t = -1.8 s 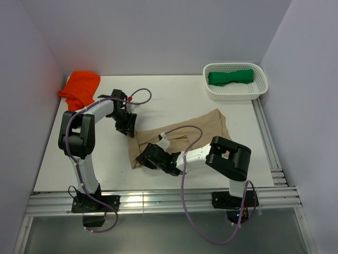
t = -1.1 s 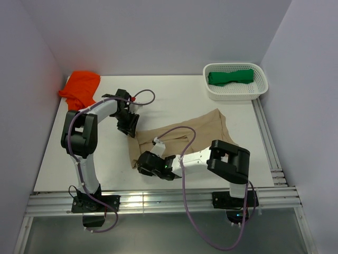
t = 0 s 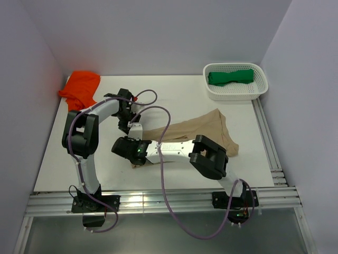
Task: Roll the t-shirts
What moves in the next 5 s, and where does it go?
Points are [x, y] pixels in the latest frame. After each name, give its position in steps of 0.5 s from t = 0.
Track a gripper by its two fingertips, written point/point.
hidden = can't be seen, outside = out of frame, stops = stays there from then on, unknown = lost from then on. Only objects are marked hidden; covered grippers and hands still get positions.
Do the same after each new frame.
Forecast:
robot's left gripper: [130, 135]/[135, 136] [130, 135]/[135, 136] [130, 129]/[138, 132] [129, 120]/[137, 122] [128, 133]/[135, 133] [131, 137]/[138, 135] [136, 135]/[136, 135] [135, 134]/[136, 134] [135, 135]/[136, 135] [136, 136]/[137, 136] [136, 129]/[143, 131]
robot's right gripper: [129, 151]/[135, 150] [130, 161]/[137, 160] [133, 161]/[135, 161] [138, 162]/[138, 162] [138, 156]/[138, 156] [136, 155]/[136, 155] [139, 156]/[139, 156] [129, 153]/[136, 155] [133, 154]/[142, 154] [138, 156]/[142, 156] [144, 158]/[144, 158]

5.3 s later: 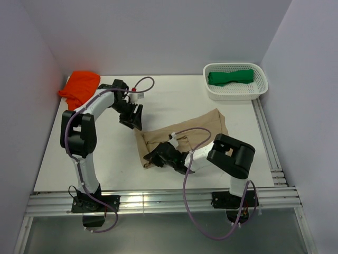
robot's left gripper: [134, 128]/[142, 129] [134, 139]/[140, 138] [139, 139]/[142, 138] [141, 139]/[141, 139] [137, 135]/[138, 135] [138, 135]/[138, 135] [138, 135]/[139, 135] [138, 135]/[139, 135] [138, 122]/[147, 125] [133, 131]/[141, 131] [141, 136]/[144, 135]
robot's right gripper: [145, 157]/[145, 157] [143, 156]/[143, 156] [142, 158]/[142, 158] [137, 159]/[141, 162] [140, 163]/[146, 164] [132, 147]/[136, 147] [135, 152]/[142, 152] [136, 158]/[142, 157] [139, 157]/[142, 158] stops

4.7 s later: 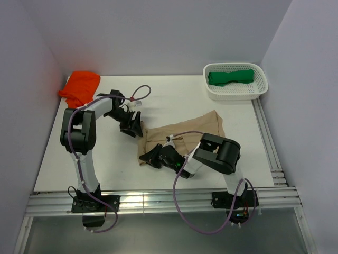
robot's left gripper: [136, 136]/[143, 135] [143, 136]/[144, 136] [142, 136]/[143, 136] [141, 136]/[142, 136] [140, 135]/[143, 136] [141, 126]/[149, 129] [134, 132]/[141, 131] [137, 136]/[139, 136] [138, 136]/[138, 136] stops
robot's right gripper: [140, 158]/[141, 159] [140, 157]/[143, 159] [136, 157]/[145, 159] [135, 152]/[143, 152] [140, 157]/[147, 156] [144, 158]/[146, 158] [139, 157]/[140, 158] [137, 158]/[139, 159] [134, 153]/[143, 155] [134, 149]/[143, 149] [134, 149]/[141, 148]

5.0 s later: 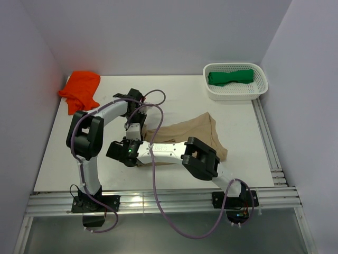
tan t-shirt: [183, 141] [183, 141] [183, 141] [183, 141] [183, 141] [183, 141] [183, 141] [184, 141] [183, 141] [180, 141] [176, 142]
robot's left gripper: [139, 136]/[140, 136] [138, 135]/[143, 136] [133, 122]/[141, 124] [138, 134]/[144, 134] [143, 135]/[143, 135] [142, 134]/[142, 134] [143, 134]/[143, 134] [142, 132]/[147, 134] [139, 121]/[148, 123] [133, 135]/[141, 136] [137, 136]/[139, 137]
robot's right gripper: [134, 149]/[141, 148] [140, 152]/[141, 152] [144, 151]/[145, 151] [143, 151]/[143, 151] [142, 149]/[147, 153] [137, 149]/[146, 151] [138, 153]/[147, 153] [143, 155]/[147, 155] [146, 154]/[148, 154] [136, 154]/[137, 155] [130, 150]/[139, 153]

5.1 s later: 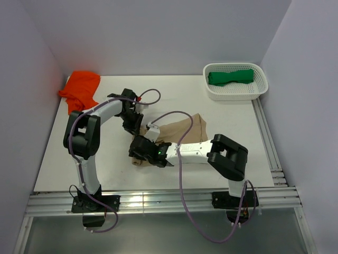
robot's left gripper: [137, 136]/[139, 137] [137, 136]/[139, 136] [137, 135]/[139, 136] [137, 135]/[140, 136] [136, 130]/[144, 133] [137, 129]/[144, 132] [137, 133]/[142, 135] [137, 133]/[142, 134] [137, 131]/[143, 133] [132, 119]/[139, 122] [129, 127]/[136, 130]
robot's right gripper: [130, 150]/[140, 152] [134, 147]/[141, 147] [129, 143]/[135, 143] [132, 146]/[139, 145] [136, 146]/[144, 146] [138, 147]/[147, 147] [136, 145]/[144, 144] [139, 147]/[147, 146] [143, 148]/[148, 147] [136, 149]/[138, 149] [137, 148]/[138, 149]

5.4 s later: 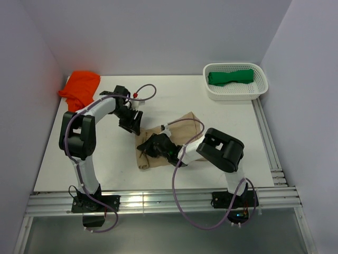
robot's left gripper: [133, 132]/[140, 134] [137, 133]/[137, 133] [136, 133]/[137, 133] [136, 133]/[137, 134] [135, 132]/[138, 134] [134, 121]/[142, 124] [138, 134]/[145, 136] [141, 135]/[143, 136] stops
robot's right gripper: [138, 148]/[139, 148] [139, 146]/[144, 149] [132, 149]/[140, 150] [130, 154]/[139, 153] [137, 159]/[143, 158] [146, 153]/[150, 154] [141, 151]/[142, 153] [142, 150]/[146, 154] [136, 141]/[144, 144] [137, 143]/[145, 143] [132, 145]/[141, 144]

